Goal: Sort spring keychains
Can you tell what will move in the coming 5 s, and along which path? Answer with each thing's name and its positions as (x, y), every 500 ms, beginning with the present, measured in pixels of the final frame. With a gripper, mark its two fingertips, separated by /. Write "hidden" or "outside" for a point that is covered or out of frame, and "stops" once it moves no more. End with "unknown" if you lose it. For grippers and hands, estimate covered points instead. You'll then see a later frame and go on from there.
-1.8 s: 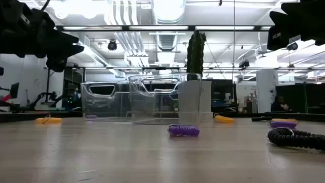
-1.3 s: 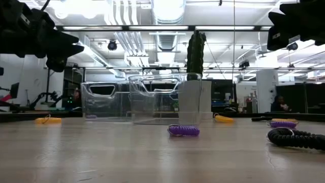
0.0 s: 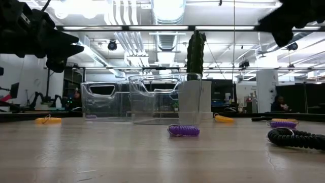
black spring keychain: (262, 119) (262, 119) (262, 119) (262, 119) (262, 119) (262, 119) (262, 119) (259, 119) (261, 119) (254, 101) (235, 31)
robot's right gripper: (257, 28)/(255, 33) (250, 51)/(252, 53) (253, 71)/(262, 73) (253, 92)/(268, 92) (257, 109)/(271, 106) (255, 110)/(270, 108) (265, 119)/(283, 116) (265, 123)/(281, 121) (269, 120)/(272, 120) (259, 106)/(259, 106) (229, 35)/(229, 35)

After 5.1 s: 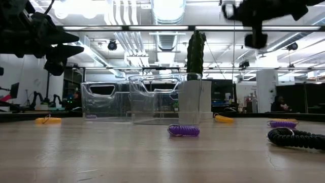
robot's right gripper: (228, 14)/(228, 14) outside outside outside outside outside outside outside (290, 29)/(295, 34) (278, 51)/(286, 53) (288, 71)/(302, 70)

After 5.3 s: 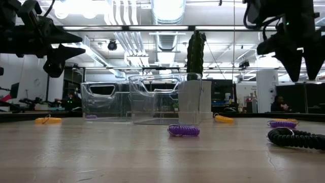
black spring keychain: (299, 139) (299, 139) (299, 139) (299, 139) (299, 139) (299, 139) (299, 139) (299, 139) (294, 138) (274, 125) hidden
robot's right gripper: (296, 83)/(312, 81) (274, 94)/(290, 94) (268, 93)/(283, 94) (235, 57)/(241, 71) (289, 35)/(280, 58) (298, 67)/(278, 86) (297, 81)/(277, 95) (308, 145)/(287, 143) (290, 163)/(281, 156) (276, 148)/(276, 147) outside

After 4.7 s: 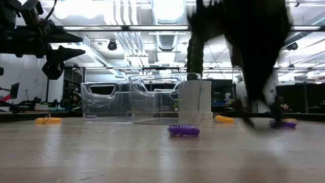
robot's left gripper: (83, 56)/(81, 46) (83, 55)/(81, 46) (83, 55)/(81, 46) (83, 55)/(81, 46) (83, 55)/(81, 46) (83, 55)/(81, 46) (83, 55)/(81, 46) (83, 56)/(81, 46) (83, 56)/(81, 46) (82, 25)/(78, 13) outside
robot's right gripper: (253, 100)/(253, 100) outside outside outside outside outside outside outside outside outside outside

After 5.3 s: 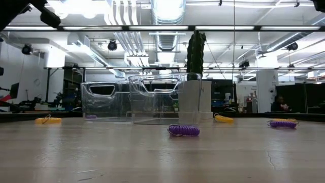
robot's left gripper: outside outside (51, 30)/(50, 17) (38, 51)/(40, 41) (26, 64)/(31, 58) (20, 68)/(26, 62) (3, 72)/(9, 67) (8, 75)/(14, 71) outside outside outside
robot's right gripper: outside outside (312, 47)/(320, 50) (255, 5)/(257, 8) outside outside outside outside outside outside outside

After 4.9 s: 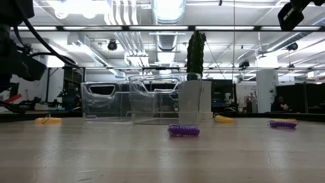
black spring keychain: hidden hidden hidden hidden (39, 85) (112, 47) (184, 9) (213, 1) stops
robot's left gripper: outside outside outside outside (56, 68)/(56, 68) (149, 7)/(149, 6) (189, 2)/(189, 2) outside outside (206, 1)/(206, 0) (205, 0)/(205, 0)

